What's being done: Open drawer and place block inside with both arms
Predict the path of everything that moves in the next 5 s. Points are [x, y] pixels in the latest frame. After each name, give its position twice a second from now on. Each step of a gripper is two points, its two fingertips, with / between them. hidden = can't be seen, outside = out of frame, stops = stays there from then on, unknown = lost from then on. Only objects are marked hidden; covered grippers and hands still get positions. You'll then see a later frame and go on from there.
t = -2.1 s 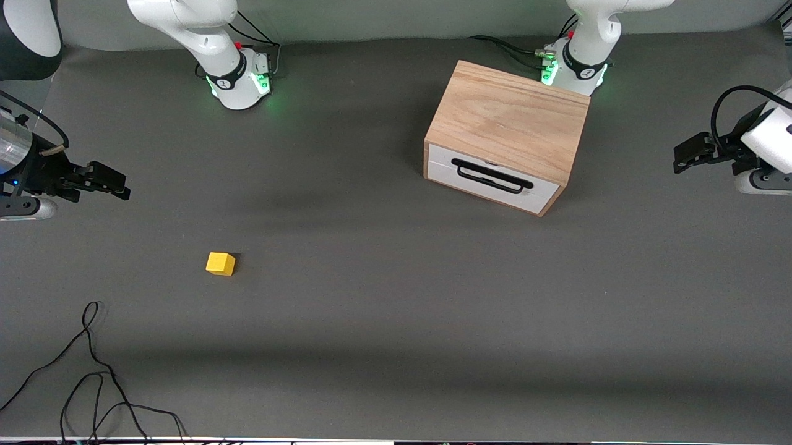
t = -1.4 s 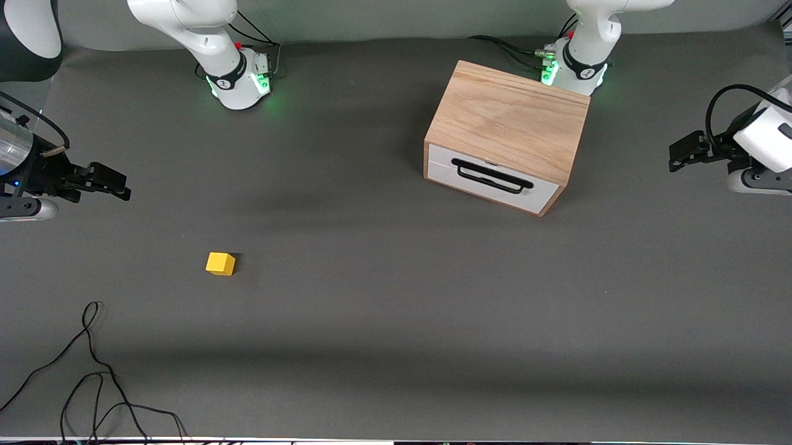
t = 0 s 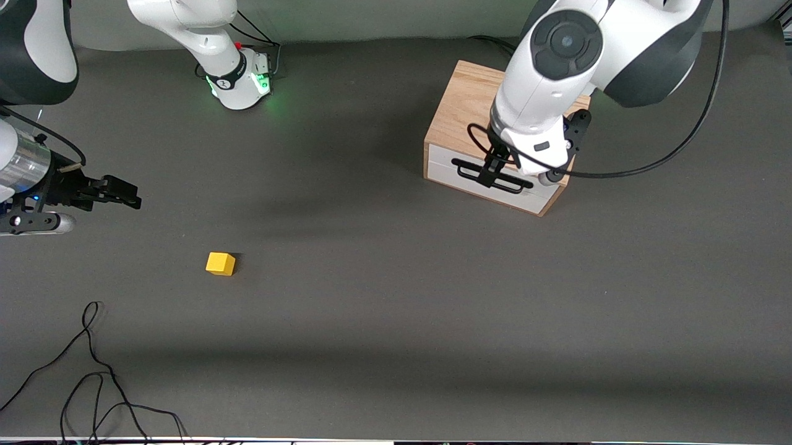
white-fronted wooden drawer: [501, 155] [501, 155] [501, 155] [501, 155] [501, 155] [501, 155] [501, 156] [497, 163] [490, 179] [485, 190] [481, 200]
robot's left gripper: [486, 176]/[506, 137] [491, 173]/[509, 132] [478, 203]/[493, 167] [479, 211]/[494, 177] [479, 214]/[492, 181] [477, 214]/[490, 182] [477, 219]/[490, 187] [473, 232]/[486, 199] [463, 253]/[476, 220] [454, 270]/[468, 237] [449, 287]/[463, 254]
robot's right gripper: [93, 206]/[137, 204] [102, 212]/[145, 210] [112, 219]/[154, 217] [125, 228]/[165, 226] [138, 242]/[177, 241] [167, 260]/[202, 258] [190, 265]/[222, 264] [199, 265]/[230, 264] [205, 265]/[232, 264] [211, 265]/[228, 264] [201, 265]/[219, 264]

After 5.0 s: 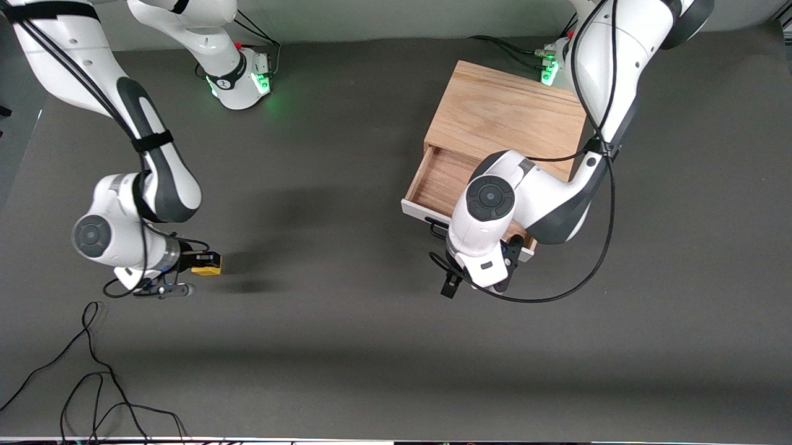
yellow block: [205, 263] [206, 255] [250, 238] [372, 201] [456, 180] [458, 189] [460, 198] stops
robot's left gripper: [449, 289]/[463, 256] [506, 311]/[523, 272] [618, 240]/[657, 211] [680, 178]/[733, 169] [675, 164]/[728, 159] [681, 173]/[734, 170] stops
robot's right gripper: [198, 265]/[217, 264] [169, 262]/[191, 261] [237, 238]/[261, 242] [369, 193]/[393, 199] [450, 180]/[472, 185] [453, 195]/[473, 200] [448, 194]/[476, 202] [447, 193]/[482, 203] [395, 194]/[435, 208] [299, 211]/[342, 223] [177, 233]/[218, 242]

